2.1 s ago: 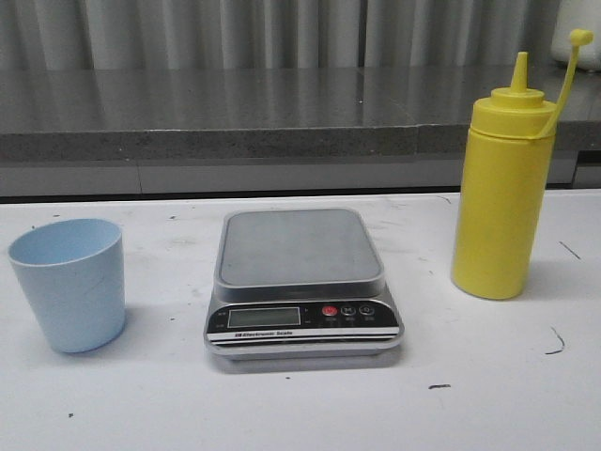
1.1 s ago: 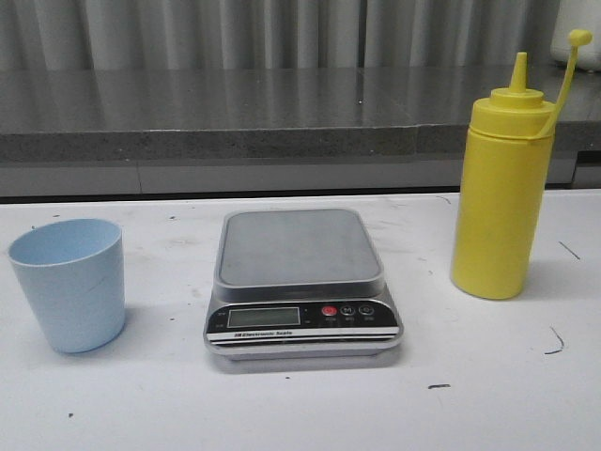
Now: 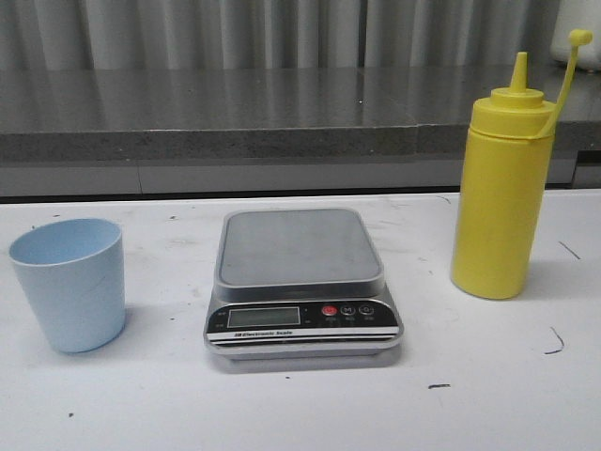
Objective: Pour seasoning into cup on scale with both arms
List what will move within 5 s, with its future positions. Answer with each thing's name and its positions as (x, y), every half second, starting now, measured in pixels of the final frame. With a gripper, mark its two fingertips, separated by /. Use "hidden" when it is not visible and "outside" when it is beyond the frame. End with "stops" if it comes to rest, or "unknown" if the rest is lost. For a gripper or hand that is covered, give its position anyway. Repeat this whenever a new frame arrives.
light blue cup: (69, 285) (69, 285) (69, 285) (69, 285) (69, 285) (69, 284) (61, 272) (170, 237) (278, 203) (298, 202) (300, 203)
robot's left gripper: outside outside outside outside (87, 228)/(148, 243) (97, 312)/(142, 332) (103, 300)/(106, 302) (229, 171)/(231, 172) (333, 213)/(335, 214) (316, 206)/(351, 220) (328, 126)/(358, 134)

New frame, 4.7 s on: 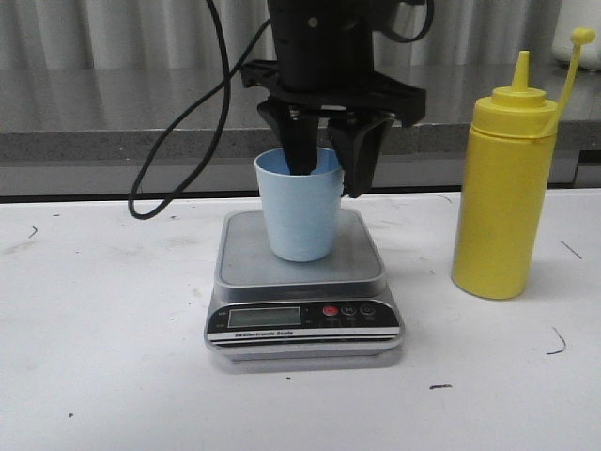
robot's left gripper: (317, 187)/(358, 202) (329, 83)/(348, 86) (225, 75)/(225, 75) outside outside outside stops
robot's right gripper: outside outside outside outside outside outside (565, 194)/outside (496, 241)/(572, 236) (467, 249)/(537, 250) (436, 228)/(499, 230) (439, 231)/(492, 232)

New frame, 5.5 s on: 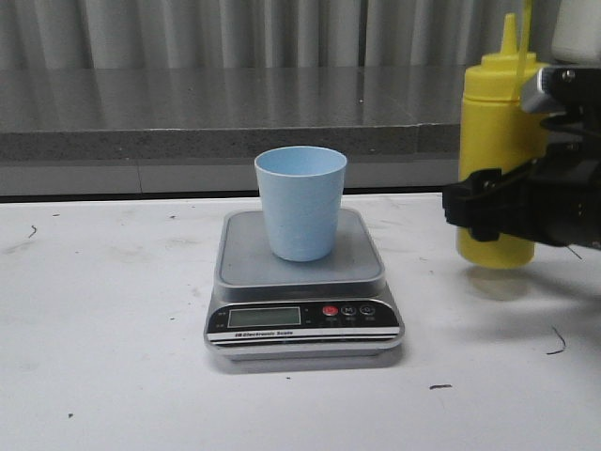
yellow squeeze bottle: (501, 155) (467, 123) (437, 98) (421, 106) (419, 112) (470, 66) (503, 40) (494, 69) (495, 127) (500, 176) (495, 184)
robot's right gripper: (443, 203)/(496, 199) (447, 153)/(494, 116) (429, 144)/(448, 89) (417, 143)/(418, 87) (421, 140)/(415, 85) (433, 107)/(467, 63) (445, 90)/(500, 92) (438, 97)/(492, 100) (449, 183)/(507, 180) (443, 216)/(499, 216) (441, 221)/(497, 221)

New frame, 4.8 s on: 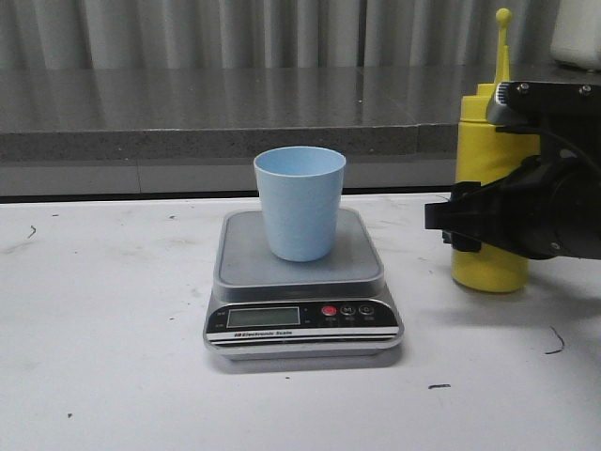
robot's right gripper: (441, 222)/(497, 222) (435, 215)/(502, 214) (447, 239)/(517, 229) (486, 303)/(561, 293) (574, 219)/(575, 219) outside outside outside stops

